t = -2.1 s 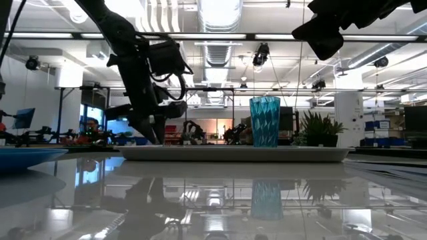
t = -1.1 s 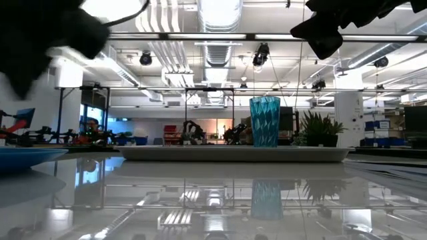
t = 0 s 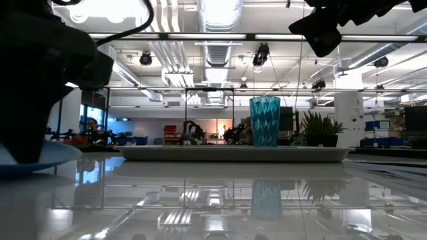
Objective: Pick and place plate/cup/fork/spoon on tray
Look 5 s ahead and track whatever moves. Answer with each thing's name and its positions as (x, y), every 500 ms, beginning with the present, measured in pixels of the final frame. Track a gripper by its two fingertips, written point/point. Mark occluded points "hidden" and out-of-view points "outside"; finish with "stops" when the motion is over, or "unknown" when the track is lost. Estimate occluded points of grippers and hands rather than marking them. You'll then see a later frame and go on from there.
blue plate: (28, 157) (60, 167) (60, 167) (60, 167) (60, 167) (95, 151) (130, 135) (170, 121) (222, 114) (228, 121) (224, 122)
robot's left gripper: (24, 165)/(24, 165) (163, 92)/(163, 92) (93, 89)/(94, 87) (62, 140)/(70, 134) (53, 158)/(60, 154) (56, 160)/(59, 157) (90, 125)/(90, 125) (152, 70)/(152, 70) (182, 76)/(182, 76) (187, 94)/(187, 94) (186, 97)/(186, 97)
robot's right gripper: (302, 1)/(289, 25) outside/(291, 23) outside/(291, 24) (307, 0)/(291, 25) (306, 1)/(291, 25) (306, 1)/(291, 25) (306, 1)/(291, 26) (307, 4)/(292, 28) (307, 7)/(293, 30) (312, 22)/(297, 44) (312, 22)/(298, 45)

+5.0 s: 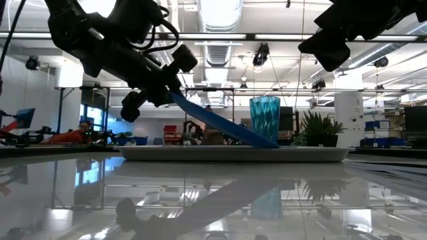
blue plate: (224, 122) (225, 136) (225, 147) stops
robot's left gripper: (186, 97)/(186, 97) (185, 100)/(193, 92) (203, 79)/(210, 69) (199, 76)/(200, 73) (139, 31)/(139, 31) (113, 46)/(113, 46) (97, 21)/(97, 21) (87, 17)/(87, 17) (89, 24)/(89, 24) (93, 37)/(93, 37) (95, 50)/(95, 50)
robot's right gripper: (312, 22)/(298, 45) (312, 24)/(298, 47) (312, 35)/(300, 56) (320, 39)/(303, 57) (338, 6)/(320, 19) outside/(347, 11) outside/(362, 9) (383, 5)/(361, 17) (379, 17)/(357, 29) stops

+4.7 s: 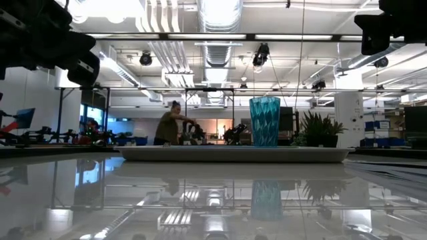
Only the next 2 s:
robot's left gripper: (94, 42)/(94, 42) (96, 55)/(96, 55) (96, 67)/(96, 67) (96, 78)/(96, 78) (95, 90)/(95, 90)

